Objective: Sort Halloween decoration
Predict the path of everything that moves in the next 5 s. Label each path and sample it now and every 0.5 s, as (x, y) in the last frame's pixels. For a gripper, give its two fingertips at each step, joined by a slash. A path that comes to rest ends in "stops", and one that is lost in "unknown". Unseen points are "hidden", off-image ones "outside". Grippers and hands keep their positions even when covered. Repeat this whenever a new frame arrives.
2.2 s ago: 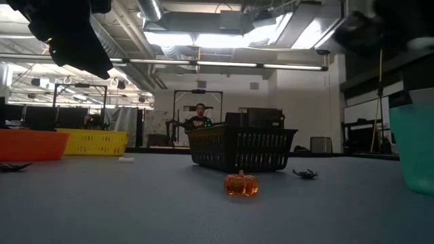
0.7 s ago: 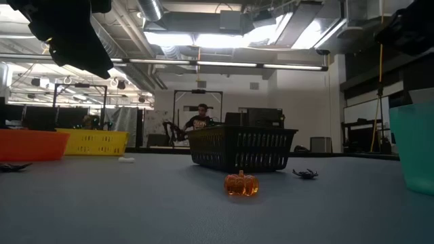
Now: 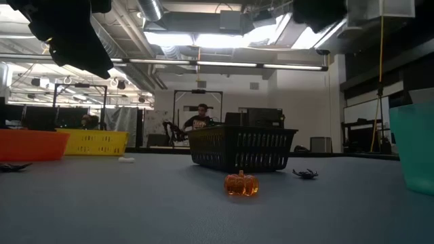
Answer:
small translucent orange pumpkin: (241, 184) (241, 184) (241, 184) (241, 184) (241, 185) (241, 185) (211, 155) hidden hidden hidden hidden
robot's left gripper: (110, 77)/(110, 67) (109, 77)/(110, 68) (110, 77)/(110, 67) (111, 76)/(111, 67) (111, 76)/(112, 67) (111, 76)/(112, 67) (114, 73)/(115, 62) (116, 68)/(117, 54) (132, 52)/(135, 35) (135, 48)/(138, 30) (132, 53)/(135, 37)
robot's right gripper: outside/(296, 8) (259, 12)/(229, 37) (242, 49)/(207, 70) (252, 144)/(214, 144) (249, 179)/(215, 172) (240, 178)/(222, 174) (191, 127)/(181, 124) (158, 63)/(159, 57) (134, 40)/(138, 36) (130, 37)/(133, 32) (130, 38)/(132, 33)

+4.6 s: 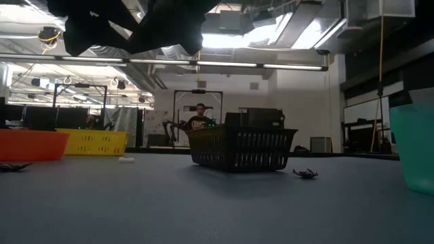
robot's left gripper: (135, 47)/(139, 29) (132, 53)/(135, 38) (131, 56)/(135, 41) (132, 54)/(136, 40) (133, 50)/(134, 45) (130, 53)/(131, 50) (117, 68)/(118, 66) (54, 105)/(53, 106) (44, 106)/(42, 108) (46, 106)/(41, 110) (97, 97)/(98, 96)
robot's right gripper: (129, 37)/(132, 32) (129, 38)/(132, 32) (125, 33)/(128, 30) (119, 23)/(124, 20) (119, 23)/(124, 20) (116, 21)/(125, 16) (127, 40)/(138, 31) (162, 80)/(166, 69) (193, 71)/(192, 62) (257, 56)/(248, 49) (302, 64)/(297, 55)

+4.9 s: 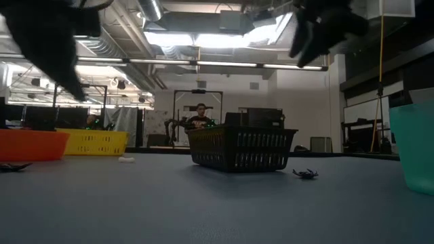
small white toy bone: (126, 160) (126, 160) (126, 160) (126, 160) (126, 160) (126, 160) (147, 145) (189, 102) hidden hidden hidden
robot's left gripper: (83, 99)/(82, 100) (140, 100)/(142, 96) (127, 151)/(124, 152) (121, 164)/(117, 166) (116, 166)/(115, 167) (115, 167)/(115, 167) (142, 146)/(141, 146) (183, 106)/(183, 105) (232, 64)/(232, 63) (249, 38)/(249, 37) (251, 37)/(251, 36)
robot's right gripper: (297, 60)/(291, 50) (315, 87)/(311, 79) (318, 99)/(313, 92) (319, 100)/(313, 92) (321, 101)/(314, 94) (317, 97)/(310, 92) (305, 75)/(297, 79) (268, 9)/(269, 31) (254, 13)/(261, 38) (252, 13)/(260, 38) (244, 13)/(253, 36)

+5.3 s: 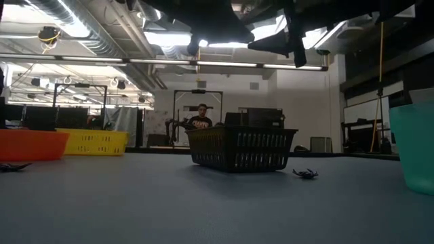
robot's left gripper: (250, 38)/(251, 37) (251, 38)/(251, 37) (251, 38)/(251, 37) (250, 38)/(253, 35) (235, 68)/(239, 62) (228, 72)/(231, 66) (228, 72)/(231, 66) (228, 70)/(230, 64) (227, 70)/(230, 64) (142, 81)/(139, 69) (50, 97)/(37, 90)
robot's right gripper: (239, 18)/(249, 40) (242, 25)/(246, 35) (244, 29)/(245, 31) (244, 29)/(245, 31) (242, 35)/(243, 37) (332, 35)/(330, 40) outside outside outside outside outside/(421, 59)

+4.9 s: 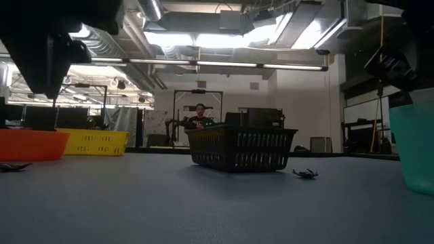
robot's left gripper: (50, 98)/(38, 90) (32, 127)/(17, 126) (27, 150)/(11, 152) (23, 164)/(6, 169) (5, 166)/outside (10, 164)/outside (17, 160)/(6, 162) (22, 166)/(13, 170) (18, 170)/(10, 174) (14, 172)/(12, 173) (37, 158)/(33, 160)
robot's right gripper: outside/(422, 59) outside/(421, 59) outside/(421, 60) outside/(420, 60) outside/(414, 61) stops

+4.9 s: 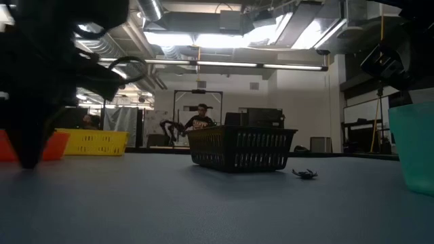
robot's left gripper: (30, 163)/(27, 165) (18, 115)/(11, 116) outside outside outside outside outside outside outside outside outside
robot's right gripper: outside/(411, 61) outside/(412, 62) outside/(411, 62) outside/(412, 62) outside/(414, 69) outside/(411, 77) stops

